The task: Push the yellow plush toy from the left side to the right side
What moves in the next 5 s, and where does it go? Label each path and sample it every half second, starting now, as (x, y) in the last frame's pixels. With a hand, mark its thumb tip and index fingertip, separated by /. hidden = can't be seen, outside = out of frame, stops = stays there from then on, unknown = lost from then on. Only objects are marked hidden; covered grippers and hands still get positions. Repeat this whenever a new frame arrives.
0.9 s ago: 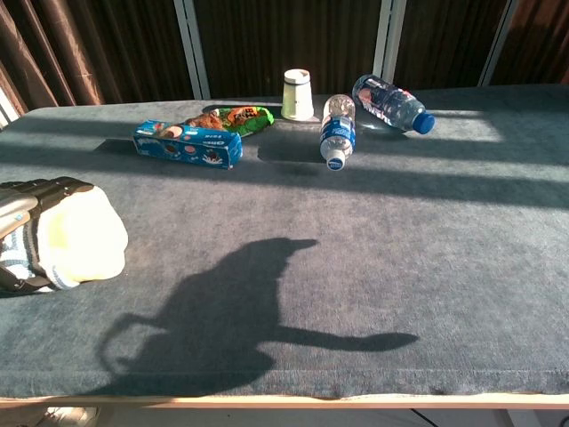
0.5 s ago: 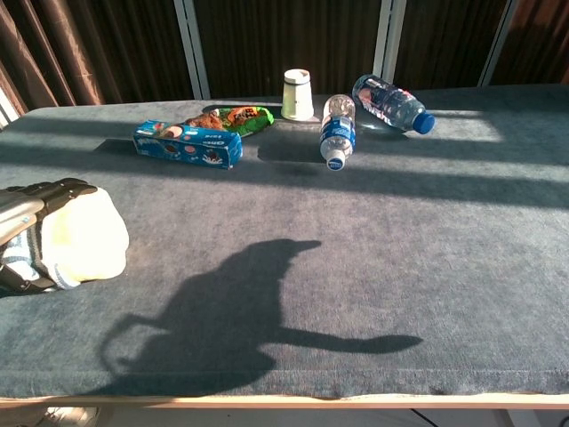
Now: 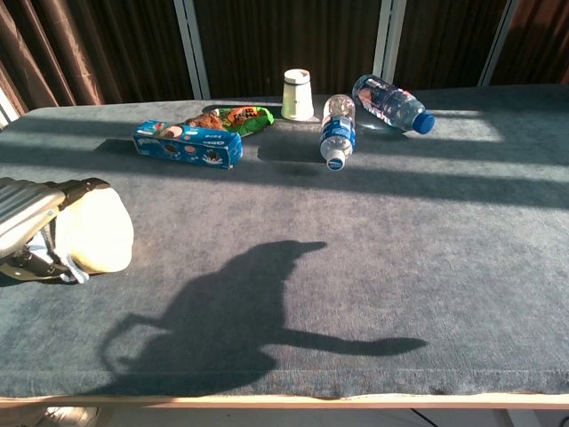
yellow plush toy with striped band: (63, 230) (161, 199) (264, 213) (263, 214) (252, 220) (233, 222) (229, 224) (229, 227) (229, 228) (229, 224) (240, 211)
left robot hand: (71, 277)/(108, 185) (167, 240)/(196, 151) (264, 254)/(301, 165) (261, 264)/(306, 158) (257, 258)/(297, 158) (241, 248)/(277, 145) (153, 216)/(188, 105) outside outside outside outside
right robot hand: outside outside outside outside outside outside outside (567, 274)/(514, 173) (388, 267)/(338, 156) (298, 270)/(261, 171) (289, 240)/(268, 168)

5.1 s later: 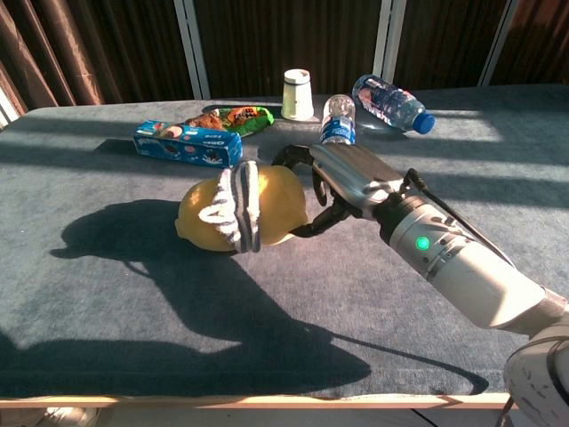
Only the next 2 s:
yellow plush toy with striped band: (243, 208) (300, 165) (461, 176) (472, 194) (495, 215)
right robot hand: (290, 232)/(272, 166) (357, 196)/(331, 117) (521, 206)/(487, 128) (539, 219)/(503, 135) outside

